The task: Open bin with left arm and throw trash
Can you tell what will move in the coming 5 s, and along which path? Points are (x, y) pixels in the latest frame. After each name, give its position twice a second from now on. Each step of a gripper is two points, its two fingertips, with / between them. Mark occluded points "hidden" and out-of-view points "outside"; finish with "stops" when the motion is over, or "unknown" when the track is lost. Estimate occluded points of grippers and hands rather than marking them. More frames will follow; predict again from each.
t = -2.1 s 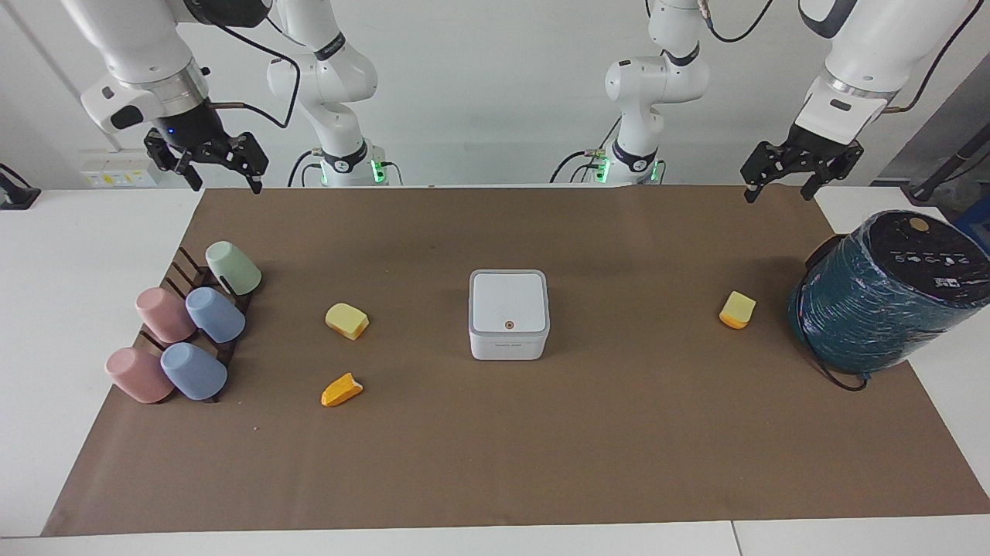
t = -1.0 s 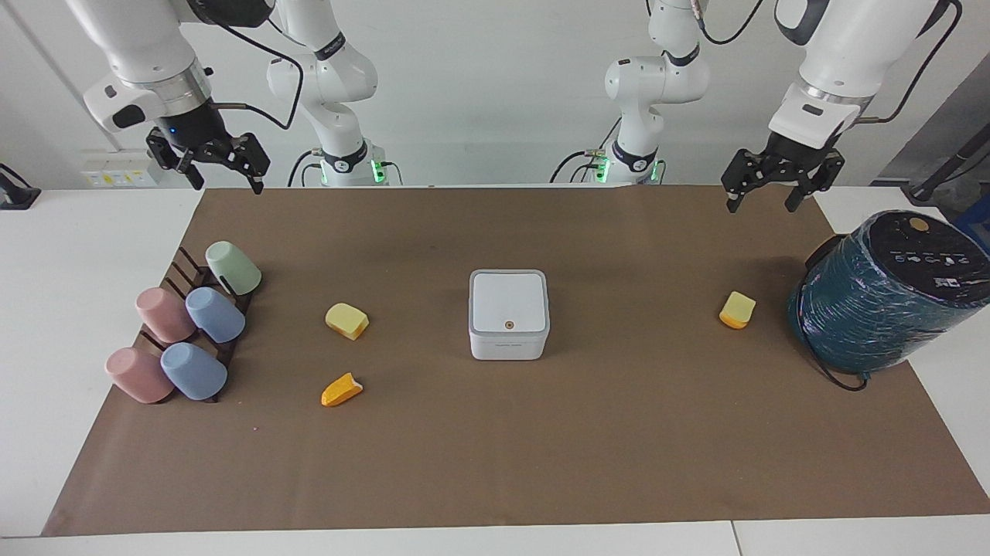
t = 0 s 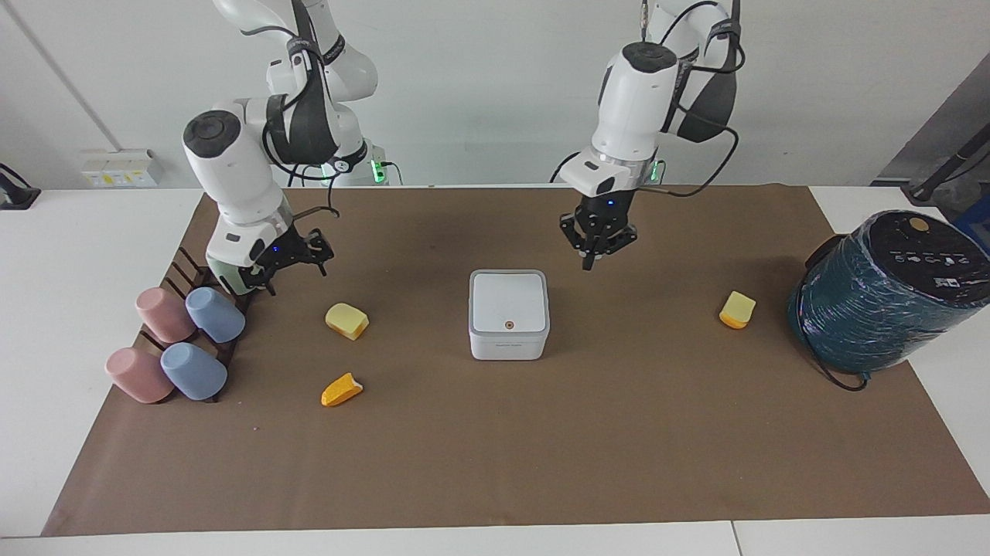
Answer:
pale yellow bread chunk: (346, 321) (346, 321) (346, 321) (350, 321) (350, 314) (346, 286) (385, 270) (437, 284) (479, 293) (503, 294) (510, 293)
robot's left gripper: (588, 268)/(588, 268) (541, 309)/(541, 309) (520, 323)/(521, 323) (511, 324)/(511, 324) (513, 315)/(514, 315) (534, 275)/(534, 275) (559, 242)/(560, 242) (604, 249)/(612, 249) (645, 280)/(687, 274) (682, 301)/(725, 298) (706, 309)/(749, 309)
robot's right gripper: (275, 292)/(322, 274) (319, 320)/(357, 297) (323, 324)/(359, 301) (336, 323)/(354, 311) (351, 312)/(355, 310) (328, 277)/(332, 275) (378, 257)/(382, 256) (439, 277)/(442, 275) (477, 288)/(481, 285) (496, 288)/(498, 286) (489, 301)/(507, 287)

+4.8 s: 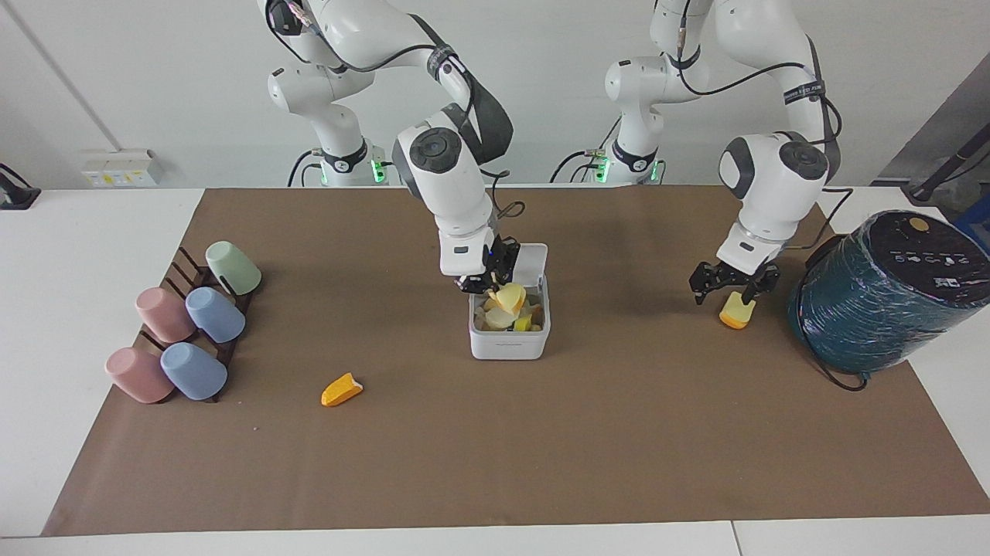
yellow bread chunk with orange crust: (738, 310) (737, 310) (732, 310) (733, 301) (688, 289) (615, 283) (559, 289) (533, 294) (528, 310) stops
orange bread crust piece: (342, 389) (342, 389) (342, 389) (342, 389) (342, 389) (342, 390) (341, 392) (340, 392) (343, 391) (346, 375) (421, 336)
robot's left gripper: (700, 303)/(743, 303) (701, 315)/(742, 316) (713, 315)/(736, 316) (725, 308)/(730, 308) (699, 286)/(704, 286) (605, 287)/(609, 287) (549, 295)/(554, 296) (522, 294)/(528, 295) (494, 283)/(532, 289) (504, 274)/(546, 279) (596, 236)/(642, 236)
robot's right gripper: (497, 294)/(503, 289) (480, 307)/(513, 281) (475, 310)/(511, 281) (398, 316)/(446, 294) (314, 353)/(364, 350) (317, 386)/(353, 400) (321, 388)/(353, 405) (323, 387)/(351, 402) (333, 392)/(346, 398) (336, 376)/(349, 382) (401, 335)/(414, 343)

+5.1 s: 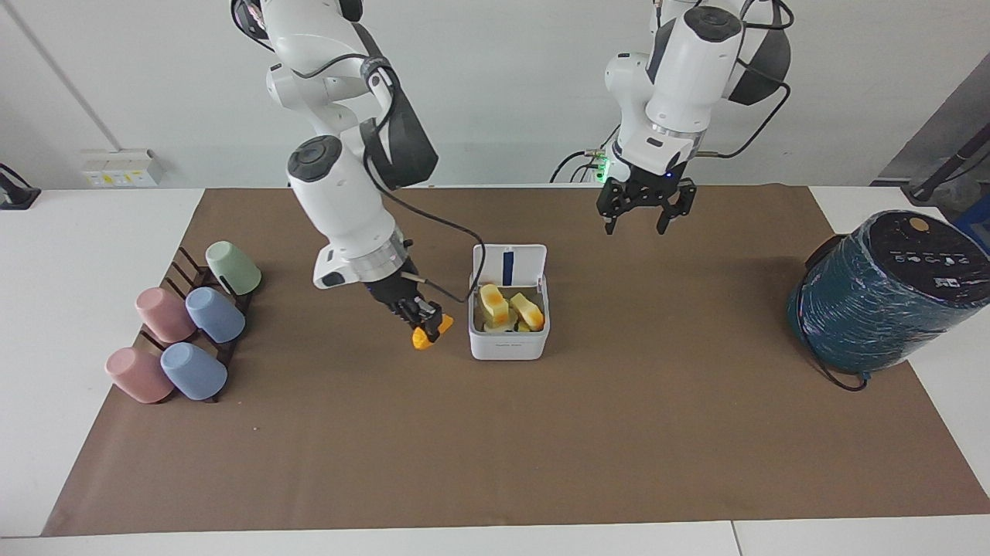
orange bread crust piece: (432, 330) (502, 317) (509, 314) (506, 314) (507, 316) stops
robot's left gripper: (609, 233)/(656, 232) (692, 225)/(744, 226) (729, 211)/(784, 211) (746, 206)/(801, 205) (753, 206)/(809, 206) stops
robot's right gripper: (419, 332)/(432, 339) (496, 317)/(509, 324) (501, 312)/(513, 319) (498, 311)/(510, 319) (499, 313)/(511, 321) (499, 314)/(511, 323) (502, 311)/(514, 319) (496, 300)/(523, 317) (493, 284)/(528, 301) (476, 283)/(518, 293) (369, 307)/(421, 313)

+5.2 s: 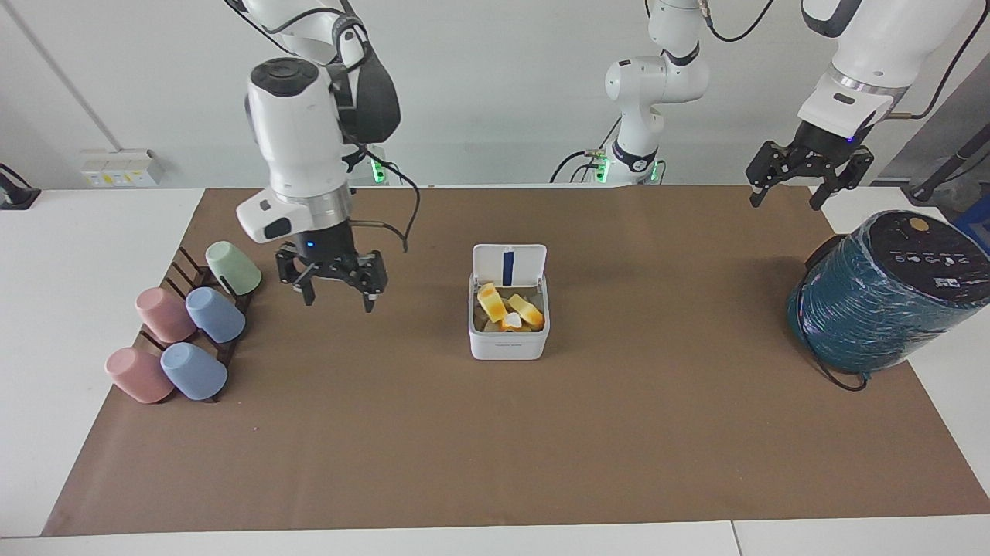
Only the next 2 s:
robot's right gripper: (310, 301)/(365, 308) (217, 242)/(274, 253) (182, 200)/(239, 207) (198, 197)/(254, 202) (198, 196)/(255, 201)

